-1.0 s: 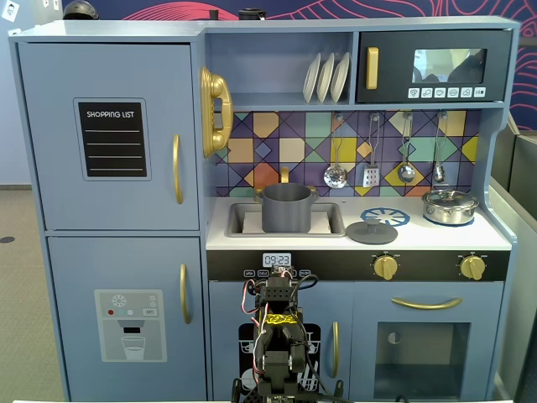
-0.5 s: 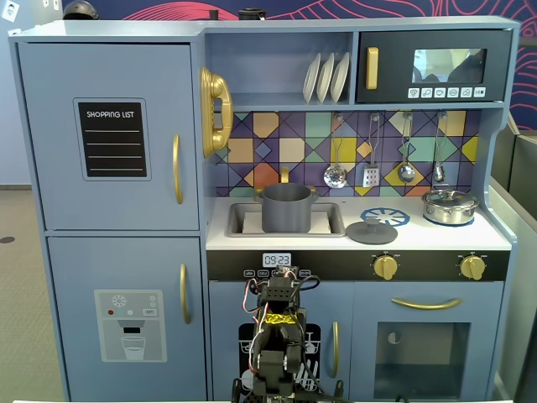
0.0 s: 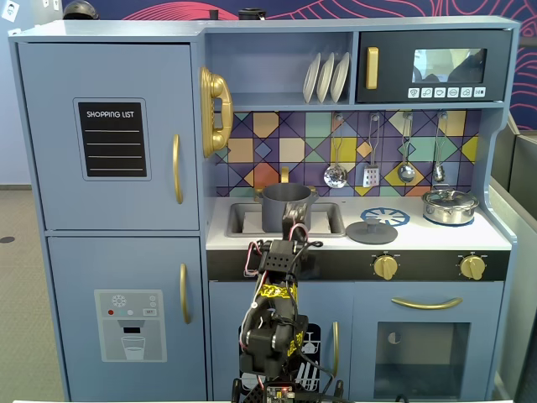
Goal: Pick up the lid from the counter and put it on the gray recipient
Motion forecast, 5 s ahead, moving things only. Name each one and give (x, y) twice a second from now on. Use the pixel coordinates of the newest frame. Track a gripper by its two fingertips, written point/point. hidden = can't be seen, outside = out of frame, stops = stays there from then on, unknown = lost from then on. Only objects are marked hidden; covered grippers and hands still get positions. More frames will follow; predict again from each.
gray lid: (372, 232) (372, 232) (372, 232) (372, 232) (374, 231) (376, 230) (364, 207) (314, 177) (286, 186) (287, 189) (287, 191)
black robot gripper: (309, 248)/(298, 246) (375, 219)/(356, 224) (385, 227)/(366, 228) (385, 225)/(367, 224) (388, 222)/(369, 223) (385, 221)/(373, 222) (370, 200)/(360, 201) (319, 171)/(310, 171) (291, 179)/(282, 179) (292, 182)/(283, 182) (293, 183)/(283, 183)

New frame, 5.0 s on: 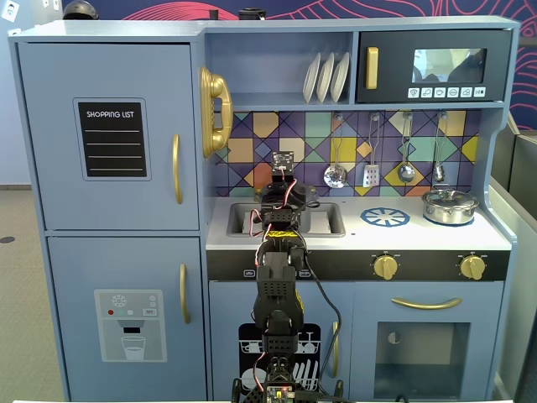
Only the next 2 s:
black robot gripper: (293, 183)/(283, 183) (305, 186)/(284, 185) (295, 213)/(280, 212) (293, 273)/(284, 273) (291, 289)/(284, 289)

